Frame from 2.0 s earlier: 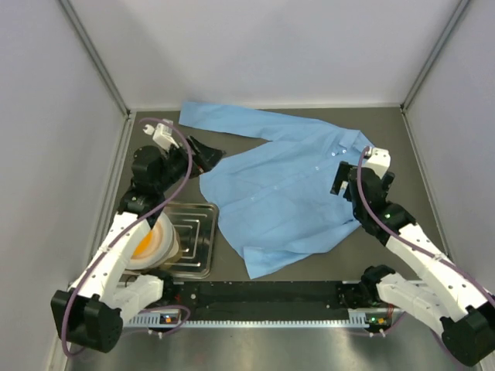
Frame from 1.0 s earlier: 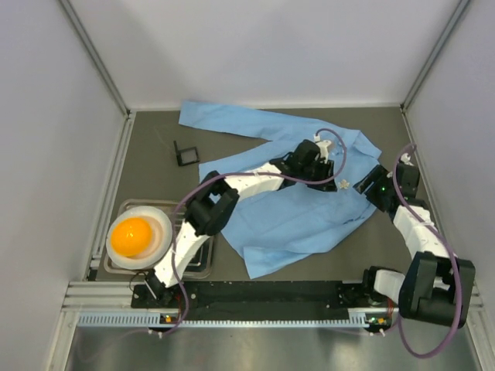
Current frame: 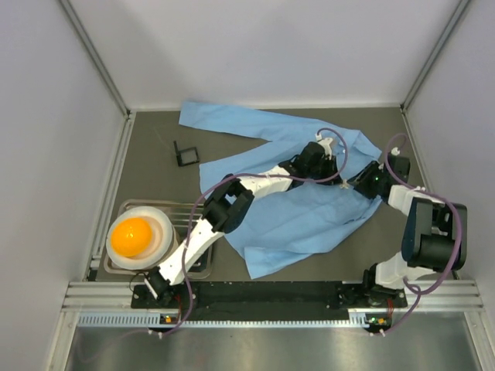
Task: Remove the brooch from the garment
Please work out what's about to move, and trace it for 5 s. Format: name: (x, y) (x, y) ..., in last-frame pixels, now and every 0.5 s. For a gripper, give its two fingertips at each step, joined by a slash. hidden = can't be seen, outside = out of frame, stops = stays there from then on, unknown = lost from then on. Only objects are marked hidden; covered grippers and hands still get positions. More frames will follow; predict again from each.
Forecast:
robot's right gripper: (349, 182)/(354, 187) (346, 179)/(350, 183) (344, 175)/(347, 179) (340, 176)/(344, 180) (340, 175)/(344, 180) (339, 175)/(343, 180) (340, 178)/(346, 186) (338, 174)/(343, 180) stops

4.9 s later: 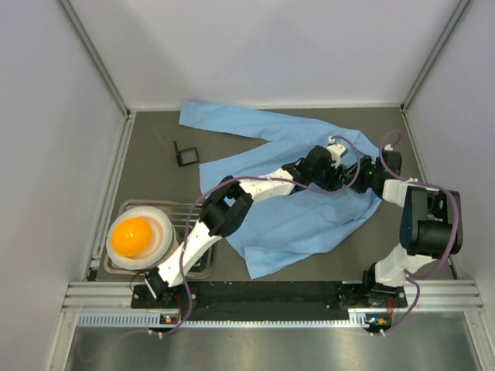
robot's left gripper: (330, 179)/(341, 186) (334, 179)/(336, 181) (337, 183)/(338, 184) (337, 183)/(337, 183) (337, 183)/(337, 183) (334, 183)/(334, 183) stops

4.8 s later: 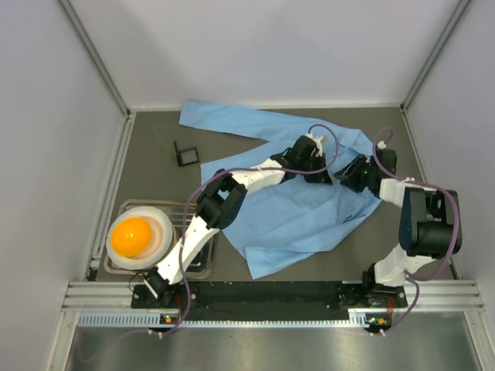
small silvery brooch: (333, 179) (334, 178) (334, 178) hidden hidden (338, 181) hidden hidden (336, 180) (331, 173) (325, 166)
robot's left gripper: (331, 183)/(331, 183) (332, 183)/(332, 183) (332, 182)/(332, 182) (334, 183)/(339, 183) (339, 180)/(348, 181) (342, 182)/(352, 184) (326, 179)/(338, 184) (315, 192)/(328, 197) (312, 197)/(325, 201) (310, 203)/(322, 207) (302, 200)/(313, 201)
robot's right gripper: (335, 175)/(340, 181) (335, 171)/(339, 175) (335, 173)/(338, 177) (336, 176)/(339, 180) (345, 171)/(350, 177) (349, 170)/(355, 177) (337, 177)/(343, 182) (337, 177)/(341, 179) (338, 176)/(339, 176) (335, 171)/(335, 171) (327, 163)/(327, 163)

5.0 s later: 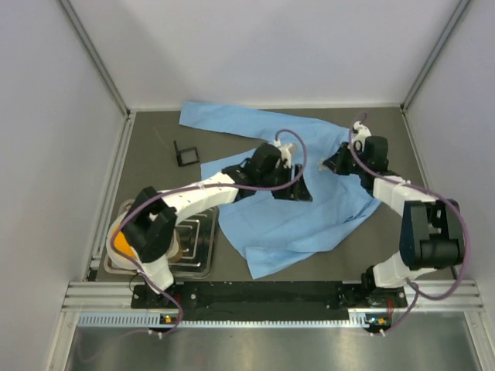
small silvery brooch: (322, 165) (279, 194) (262, 200) (259, 202) (257, 203) (253, 204) (249, 204) (246, 203) (242, 195) (245, 196) (248, 197)
robot's left gripper: (299, 198)/(311, 198) (250, 196)/(259, 186) (246, 201)/(250, 190) (247, 209)/(250, 199) (243, 209)/(247, 196) (246, 206)/(248, 196) (245, 205)/(247, 196) (244, 200)/(244, 200) (237, 186)/(237, 186) (245, 188)/(245, 188) (246, 186)/(246, 186)
robot's right gripper: (323, 163)/(324, 163) (282, 194)/(282, 194) (265, 200)/(265, 200) (260, 198)/(260, 198) (260, 199)/(260, 199) (254, 205)/(255, 204) (249, 205)/(250, 205) (248, 204)/(248, 204) (250, 217)/(260, 197) (256, 202)/(265, 199) (252, 205)/(256, 201)

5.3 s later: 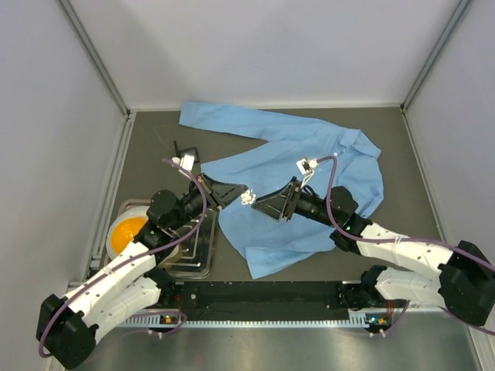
small silvery brooch: (248, 197) (247, 199) (250, 203) (257, 214) (261, 220) (261, 219) (262, 211) (264, 201) stops
robot's left gripper: (246, 186)/(246, 186) (246, 188)/(246, 188) (244, 193)/(248, 193) (247, 202)/(255, 205) (255, 213)/(259, 215) (258, 218)/(259, 218) (260, 207)/(260, 207) (260, 199)/(260, 199) stops
robot's right gripper: (252, 203)/(256, 200) (252, 200)/(254, 198) (252, 202)/(253, 202) (262, 209)/(262, 209) (264, 217)/(264, 217) (264, 218)/(264, 218) (269, 216)/(269, 213) (269, 205)/(270, 202) (264, 204)/(264, 202) (262, 201)/(262, 200) (259, 205)/(259, 202)

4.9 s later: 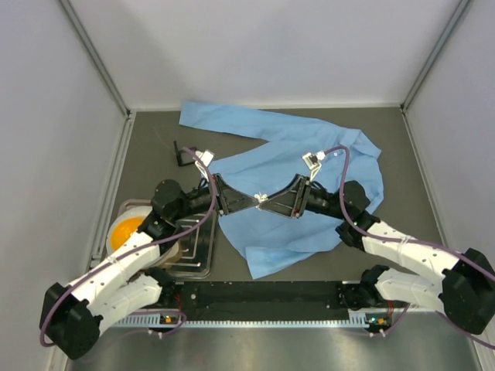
small silvery brooch: (261, 200) (259, 200) (258, 198) (256, 205) (253, 208) (250, 206) (246, 203) (245, 201) (247, 207) stops
robot's left gripper: (258, 200)/(258, 200) (257, 201)/(257, 201) (256, 199)/(256, 199) (253, 203)/(253, 203) (250, 208)/(250, 208) (247, 208)/(247, 208) (245, 207)/(245, 207) (243, 201)/(243, 201) (245, 210)/(245, 210) (239, 208)/(239, 208) (241, 208)/(241, 208)
robot's right gripper: (260, 204)/(260, 201) (257, 204)/(257, 202) (255, 202)/(255, 201) (254, 205)/(254, 204) (253, 210)/(253, 209) (251, 209)/(251, 209) (249, 208)/(249, 208) (264, 217)/(269, 209) (251, 224)/(255, 210) (251, 212)/(255, 203) (246, 210)/(248, 204)

